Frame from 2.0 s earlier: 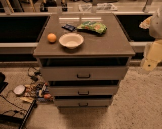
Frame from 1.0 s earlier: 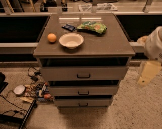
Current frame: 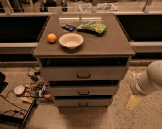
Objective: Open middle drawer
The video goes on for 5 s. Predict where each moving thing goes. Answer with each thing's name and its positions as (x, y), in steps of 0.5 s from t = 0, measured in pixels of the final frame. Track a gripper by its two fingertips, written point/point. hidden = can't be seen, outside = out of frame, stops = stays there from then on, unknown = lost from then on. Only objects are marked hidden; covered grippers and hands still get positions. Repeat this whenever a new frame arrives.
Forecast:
robot gripper: (131, 73)/(127, 109) (126, 75)/(124, 110) (117, 80)/(116, 113) (109, 84)/(110, 113) (105, 84)/(106, 112) (104, 83)/(104, 110) (103, 84)/(103, 110) (102, 83)/(103, 109) (102, 82)/(104, 108) (103, 83)/(105, 106) (105, 84)/(106, 104)

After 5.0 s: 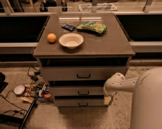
grey middle drawer with black handle: (83, 89) (83, 90) (84, 92) (84, 92) stops
robot gripper: (105, 84)/(106, 104) (105, 87)/(106, 98) (106, 90)/(107, 96) (106, 90)/(107, 96) (106, 90)/(107, 96) (106, 88)/(107, 99) (106, 84)/(107, 107) (106, 84)/(107, 106) (107, 86)/(108, 105) (108, 92)/(108, 103) (107, 95)/(108, 104)

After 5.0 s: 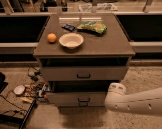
grey middle drawer with black handle: (84, 94) (84, 94) (84, 94) (84, 94) (84, 94) (84, 94) (84, 94) (84, 95) (84, 98) (84, 99) (84, 99)
robot gripper: (107, 95)/(108, 104) (107, 93)/(108, 104) (105, 89)/(106, 108) (103, 86)/(104, 110) (103, 86)/(104, 111) (103, 86)/(104, 111) (103, 88)/(103, 109) (104, 93)/(104, 106) (106, 98)/(107, 105) (107, 100)/(107, 107) (107, 101)/(107, 108)

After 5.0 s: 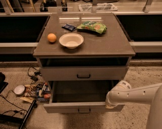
grey middle drawer with black handle: (84, 99) (84, 99) (84, 99) (84, 99) (84, 100) (84, 102) (84, 104) stops
robot gripper: (107, 101)/(107, 108) (107, 97)/(108, 111) (108, 90)/(109, 117) (108, 95)/(109, 117) (108, 100)/(109, 118) (108, 106)/(109, 118) (108, 111)/(109, 119) (108, 109)/(109, 121) (108, 102)/(110, 128) (108, 104)/(110, 128) (109, 110)/(111, 128)

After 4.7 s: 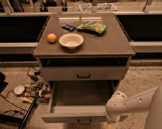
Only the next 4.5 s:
grey middle drawer with black handle: (84, 104) (84, 106) (84, 108) (85, 110) stops
robot gripper: (109, 106)/(111, 128) (109, 113)/(111, 128) (109, 119)/(111, 128) (110, 123)/(111, 128) (110, 120)/(112, 128) (110, 114)/(112, 128) (111, 110)/(113, 128) (114, 107)/(117, 128) (128, 96)/(131, 127) (138, 87)/(141, 125)

